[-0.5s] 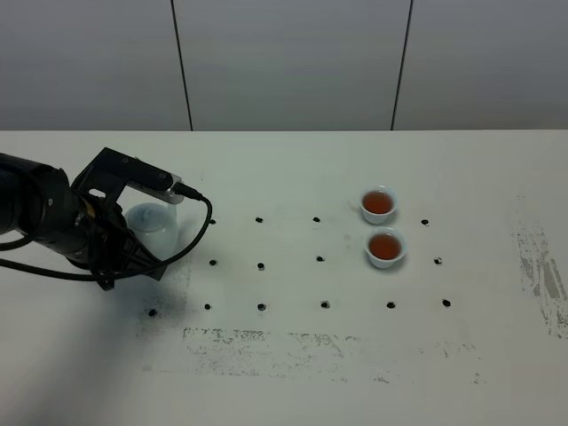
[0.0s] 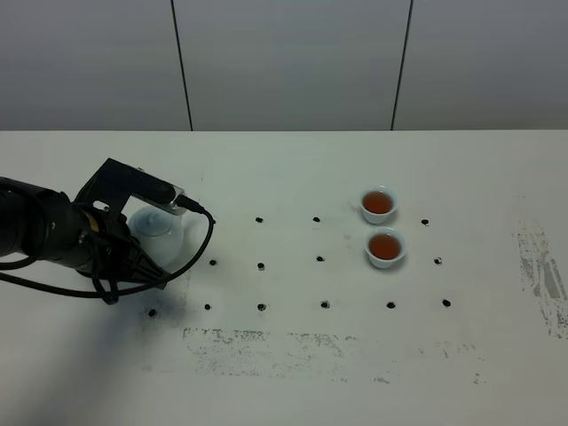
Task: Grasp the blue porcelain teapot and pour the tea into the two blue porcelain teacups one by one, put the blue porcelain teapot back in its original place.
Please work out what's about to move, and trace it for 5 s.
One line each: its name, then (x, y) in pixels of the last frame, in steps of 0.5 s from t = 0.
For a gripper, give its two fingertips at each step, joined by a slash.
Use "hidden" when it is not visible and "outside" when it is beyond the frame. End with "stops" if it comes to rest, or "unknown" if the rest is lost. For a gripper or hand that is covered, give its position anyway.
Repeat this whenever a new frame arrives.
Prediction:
black robot gripper: (131, 260)/(139, 264) (128, 263)/(141, 269) (125, 266)/(143, 273) (63, 229)/(87, 236) outside outside outside outside outside outside outside

